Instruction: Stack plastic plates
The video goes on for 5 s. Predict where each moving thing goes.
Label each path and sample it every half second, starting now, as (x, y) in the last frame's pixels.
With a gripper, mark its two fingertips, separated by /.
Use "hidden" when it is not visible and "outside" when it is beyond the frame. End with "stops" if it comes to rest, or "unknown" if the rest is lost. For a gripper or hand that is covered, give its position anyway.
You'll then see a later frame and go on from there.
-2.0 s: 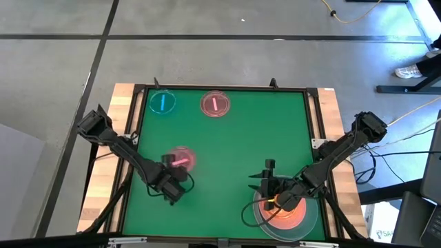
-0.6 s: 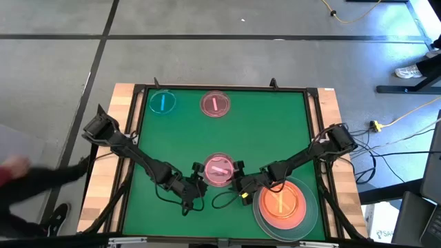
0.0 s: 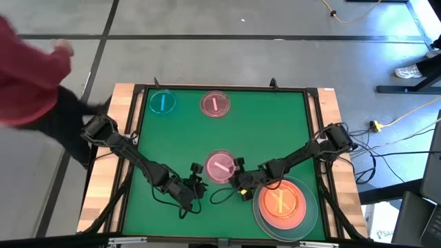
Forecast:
translucent pink plate: (221, 166) (244, 179) (268, 192) (279, 198) stops
translucent pink plate: (215, 104) (215, 104) (215, 104) (215, 104) (215, 104) (215, 104) (215, 104) (215, 104) (216, 102) (216, 102) (225, 120)
robot's left gripper: (208, 186)/(207, 189) (208, 186)/(207, 189) (208, 186)/(207, 189) (208, 186)/(207, 190) (211, 186)/(210, 189) (219, 164)/(219, 167) (218, 128)/(219, 133) (215, 117)/(216, 122) (213, 111)/(215, 116) (214, 114)/(214, 115) (225, 133)/(225, 133)
robot's right gripper: (229, 181)/(229, 179) (234, 183)/(234, 182) (266, 208)/(266, 208) (280, 215)/(280, 215) (270, 212)/(270, 205) (246, 178)/(248, 171) stops

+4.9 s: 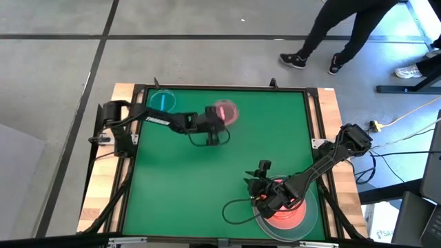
translucent pink plate: (225, 112) (226, 152) (227, 167) (227, 167) (229, 164) (253, 192) (268, 201) (275, 198) (276, 197) (278, 196) (282, 196)
robot's left gripper: (222, 126)/(222, 126) (221, 167)/(221, 168) (219, 181)/(219, 181) (220, 181)/(220, 181) (216, 179)/(214, 182) (211, 185)/(209, 189) (212, 182)/(210, 186) (210, 182)/(209, 185) (210, 182)/(209, 186) (210, 179)/(209, 182) (212, 178)/(211, 182)
robot's right gripper: (244, 178)/(246, 172) (243, 177)/(245, 171) (236, 186)/(237, 177) (234, 182)/(234, 179) (237, 178)/(237, 178) (264, 206)/(264, 205) (277, 217)/(277, 216) (274, 220)/(274, 219) (283, 225)/(284, 215) (266, 206)/(266, 197) (278, 204)/(278, 197)

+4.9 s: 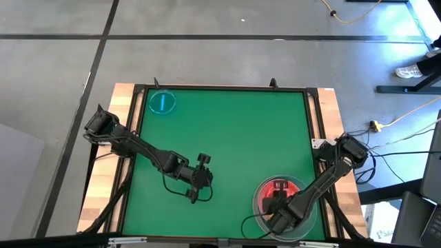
translucent blue plate: (163, 103) (163, 103) (163, 103) (163, 103) (163, 102) (163, 101) (163, 100) (184, 115) (208, 144) (216, 163) (217, 166)
robot's left gripper: (212, 178)/(210, 182) (213, 179)/(212, 182) (201, 154)/(201, 158) (181, 120)/(182, 123) (170, 108)/(174, 112) (170, 109)/(173, 113) (172, 111)/(173, 112) (186, 120)/(186, 120) (204, 155)/(204, 155) (209, 179)/(209, 180) (208, 186)/(207, 191)
robot's right gripper: (275, 206)/(275, 198) (259, 198)/(259, 192) (236, 195)/(236, 188) (233, 193)/(233, 186) (233, 192)/(233, 186) (233, 191)/(233, 185) (233, 191)/(233, 185) (233, 191)/(233, 185) (233, 191)/(233, 185) (233, 191)/(233, 185) (229, 187)/(229, 181)

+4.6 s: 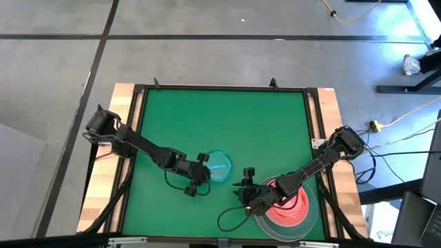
translucent blue plate: (217, 166) (217, 166) (217, 167) (222, 169) (240, 176) (279, 197) (284, 194) stops
robot's left gripper: (210, 179)/(209, 181) (208, 189)/(206, 194) (204, 197)/(201, 202) (204, 196)/(201, 201) (204, 196)/(201, 201) (205, 194)/(203, 199) (205, 194)/(203, 199) (206, 194)/(203, 199) (215, 184)/(214, 189) (222, 159)/(221, 164) (201, 137)/(201, 142)
robot's right gripper: (233, 191)/(233, 185) (227, 188)/(227, 182) (222, 184)/(221, 178) (221, 180)/(221, 179) (241, 187)/(241, 186) (281, 209)/(281, 209) (281, 206)/(281, 206) (278, 210)/(280, 202) (257, 175)/(258, 166) (254, 153)/(254, 148) (258, 141)/(258, 136)

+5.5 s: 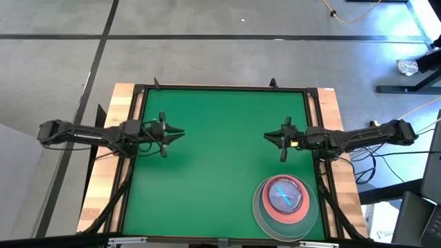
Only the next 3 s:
robot's left gripper: (185, 132)/(185, 134) (175, 133)/(175, 133) (174, 128)/(174, 128) stops
robot's right gripper: (263, 136)/(263, 134) (271, 136)/(272, 135) (276, 134)/(276, 134) stops

